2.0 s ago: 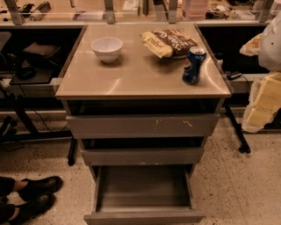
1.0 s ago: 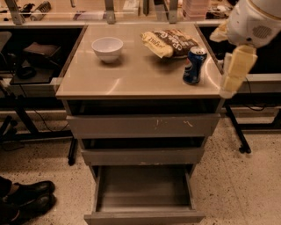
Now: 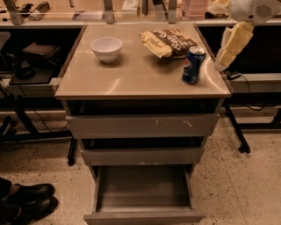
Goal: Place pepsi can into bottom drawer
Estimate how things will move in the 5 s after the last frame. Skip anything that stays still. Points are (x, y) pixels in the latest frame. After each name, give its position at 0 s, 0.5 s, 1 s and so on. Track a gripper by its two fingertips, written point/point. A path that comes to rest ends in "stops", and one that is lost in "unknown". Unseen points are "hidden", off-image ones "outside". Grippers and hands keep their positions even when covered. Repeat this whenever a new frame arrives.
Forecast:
robot gripper with yellow fingers: (219, 68)/(209, 10) (223, 70)/(227, 14) (224, 69)/(241, 16) (223, 69)/(241, 18) (219, 69)/(234, 25) (211, 67)/(227, 28) (205, 68)/(220, 33) (201, 71)/(214, 38) (198, 74)/(208, 42) (194, 69)/(202, 47) (192, 65)/(199, 49)

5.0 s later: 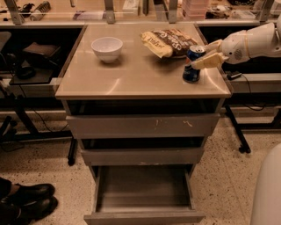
blue pepsi can: (194, 64) (194, 64) (195, 67) (206, 78) (210, 82) (211, 84) (214, 87) (219, 100) (211, 105) (199, 134) (190, 158)
robot gripper with yellow fingers: (192, 65)/(199, 49) (193, 66)/(200, 50) (194, 69)/(202, 53) (204, 83)/(212, 66) (208, 89)/(216, 71) (209, 92)/(217, 72) (211, 95)/(220, 74) (216, 109)/(225, 89) (208, 114)/(217, 95) (197, 142)/(205, 125) (187, 166)/(196, 150)

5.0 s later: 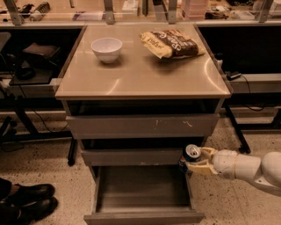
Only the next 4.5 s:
blue pepsi can: (190, 158) (191, 157) (190, 163) (183, 173) (177, 184) (173, 183) (160, 181) (152, 184) stops
robot gripper with yellow fingers: (187, 166)/(196, 150) (188, 165)/(197, 149) (187, 171)/(195, 156) (180, 180)/(188, 166) (174, 189)/(182, 178) (170, 189)/(178, 177) (158, 187)/(165, 177) (149, 188)/(157, 179) stops

